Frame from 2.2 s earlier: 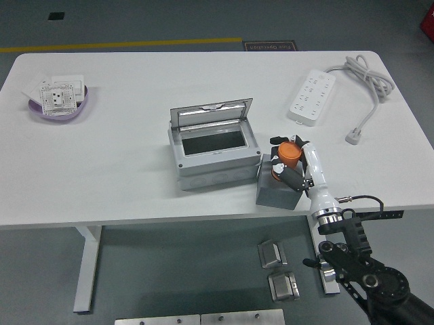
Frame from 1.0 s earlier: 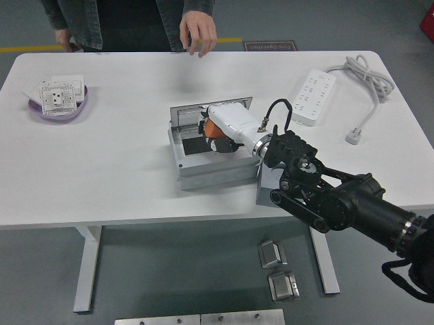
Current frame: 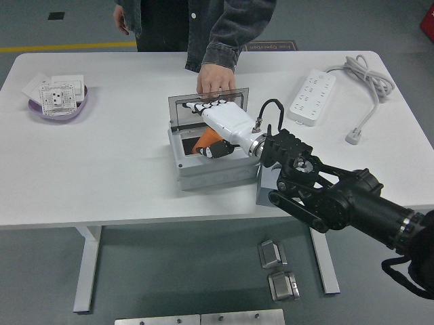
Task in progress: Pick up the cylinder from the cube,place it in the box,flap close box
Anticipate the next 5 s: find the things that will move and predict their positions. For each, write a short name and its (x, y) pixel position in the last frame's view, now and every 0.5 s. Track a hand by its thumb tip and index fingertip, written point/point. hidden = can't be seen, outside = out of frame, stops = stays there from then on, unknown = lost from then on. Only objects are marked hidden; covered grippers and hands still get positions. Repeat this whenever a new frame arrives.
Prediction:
orange cylinder: (209, 141) (195, 147) (195, 147) (216, 144) (222, 149) (223, 152) (217, 150) hidden hidden hidden hidden
transparent hinged box lid: (208, 108) (207, 110) (210, 112) (209, 119) (212, 126) (214, 127) (214, 126) (214, 126) (214, 126) (214, 128) (214, 135)
white and black robot hand: (197, 150)/(183, 105) (207, 119)/(201, 68) (200, 107)/(195, 66) (206, 135)/(198, 98) (210, 141)/(201, 107) (215, 129)/(207, 96) (216, 121)/(209, 88) (214, 120)/(206, 88) (213, 130)/(203, 98) (216, 147)/(204, 114) (228, 159)/(216, 124)
human hand on the left: (125, 28)/(128, 35) (126, 33)/(124, 39) (113, 60)/(121, 85) (132, 111)/(157, 132) (177, 106)/(174, 128) (197, 112)/(179, 126) (195, 118)/(176, 127) (196, 117)/(176, 126) (173, 85)/(160, 93) (143, 41)/(138, 50) outside
human hand on the right: (199, 94)/(206, 105) (198, 93)/(207, 116) (201, 91)/(206, 108) (202, 91)/(207, 111) (248, 108)/(257, 121) (238, 138)/(248, 155) (215, 148)/(221, 171) (242, 115)/(247, 131) (238, 98)/(243, 112) (205, 103)/(212, 120) (202, 104)/(214, 127)

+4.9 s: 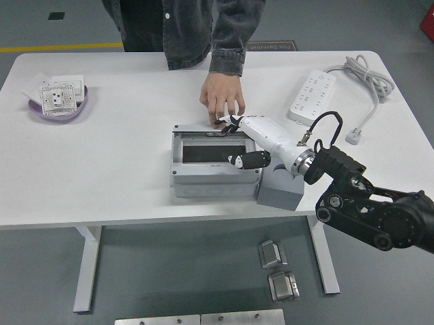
transparent hinged box lid: (214, 134) (214, 139) (214, 148) stops
white and black robot hand: (229, 158)/(215, 123) (226, 162)/(220, 129) (227, 160)/(221, 127) (288, 116)/(287, 93) (357, 90)/(371, 69) (383, 84)/(404, 65) (386, 85)/(407, 65) (395, 84)/(417, 65) (401, 84)/(422, 66) stops
human hand on the right: (203, 103)/(214, 127) (199, 108)/(214, 127) (200, 111)/(214, 127) (53, 76)/(62, 83) outside outside outside outside outside outside outside

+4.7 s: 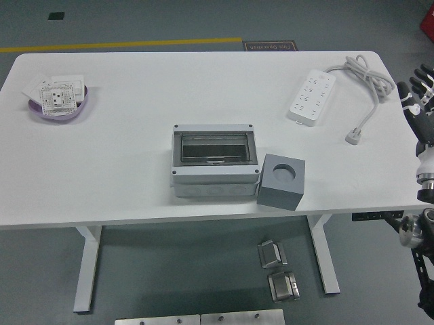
white and black robot hand: (401, 83)/(421, 65) (399, 83)/(420, 66) (399, 83)/(418, 66) (399, 83)/(418, 67) (402, 83)/(421, 68) (397, 83)/(414, 68) (394, 81)/(411, 66) (390, 78)/(405, 63) (384, 77)/(400, 62) (390, 77)/(405, 62) (395, 75)/(411, 61)
human hand on the right: outside outside outside outside outside outside outside outside (197, 37)/(203, 43) (213, 107)/(211, 146) (216, 124)/(212, 169)

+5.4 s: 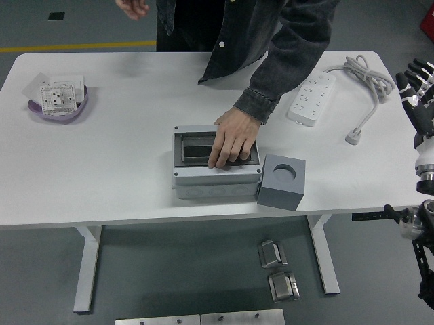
orange cylinder: hidden hidden hidden hidden hidden hidden hidden (250, 152) (286, 164) stops
transparent hinged box lid: (216, 148) (216, 149) (216, 139) (214, 120) stops
white and black robot hand: (399, 74)/(414, 60) (400, 76)/(413, 62) (399, 78)/(412, 64) (401, 79)/(414, 66) (402, 79)/(415, 67) (413, 78)/(425, 66) (414, 78)/(426, 66) (411, 78)/(423, 67) (402, 82)/(414, 71) (378, 102)/(390, 89) (306, 137)/(320, 118)
human hand on the left: (147, 7)/(144, 15) (150, 9)/(147, 17) (151, 9)/(148, 16) (153, 9)/(150, 16) (154, 9)/(151, 16) (154, 9)/(151, 17) (151, 10)/(148, 17) (143, 11)/(140, 18) (107, 11)/(103, 18) (47, 1)/(41, 5) outside
human hand on the right: (215, 123)/(210, 167) (208, 121)/(208, 165) (209, 118)/(208, 153) (209, 105)/(204, 118) (208, 105)/(203, 117) (207, 137)/(208, 151) (222, 135)/(233, 166) (248, 132)/(264, 173) (282, 134)/(286, 152) (196, 51)/(204, 56) (49, 47)/(56, 49)

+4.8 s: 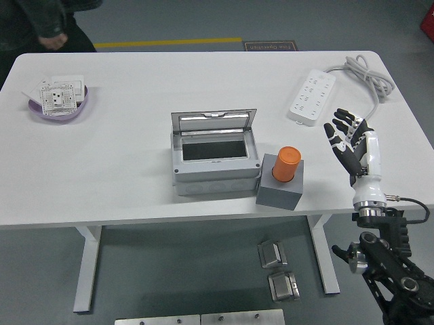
orange cylinder: (286, 164) (286, 164) (286, 164) (286, 164) (288, 163) (289, 163) (281, 149) (246, 139) (230, 135) (223, 139) (219, 143)
white and black robot hand: (327, 125)/(338, 110) (276, 156)/(293, 129) (273, 160)/(288, 133) (269, 159)/(281, 135) (275, 153)/(276, 139) (276, 152)/(273, 144) (267, 140)/(262, 132) (226, 136)/(221, 131) (207, 136)/(203, 129) (202, 145)/(196, 134) (199, 153)/(188, 137)
human hand on the left: outside outside outside outside outside outside (7, 64)/(7, 71) (50, 53)/(46, 59) (94, 28)/(91, 33) outside (133, 15)/(132, 21)
human hand on the right: (49, 47)/(56, 49) outside outside outside outside outside outside (182, 9)/(189, 14) (194, 60)/(199, 69) (204, 99)/(209, 111) (206, 97)/(212, 114)

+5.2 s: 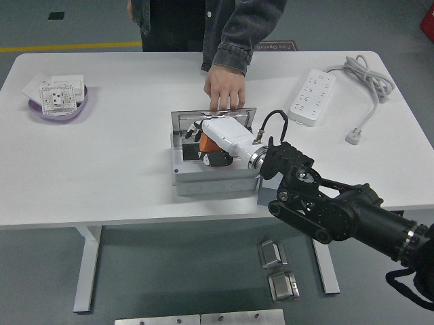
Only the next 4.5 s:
orange cylinder: (219, 144) (220, 156) hidden hidden hidden hidden hidden hidden hidden hidden
transparent hinged box lid: (214, 121) (214, 121) (214, 122) (214, 122) (214, 123) (214, 134) (214, 143) stops
white and black robot hand: (199, 154)/(186, 136) (191, 164)/(186, 125) (203, 139)/(202, 100) (197, 104)/(194, 77) (206, 122)/(202, 101) (211, 142)/(202, 118) (226, 135)/(219, 113) (272, 111)/(273, 91) (339, 94)/(347, 75) (388, 92)/(399, 75)
human hand on the right: (206, 93)/(213, 114) (205, 91)/(213, 114) (206, 91)/(212, 126) (207, 91)/(213, 126) (207, 91)/(213, 118) (207, 92)/(212, 118) (192, 93)/(198, 105) outside outside outside

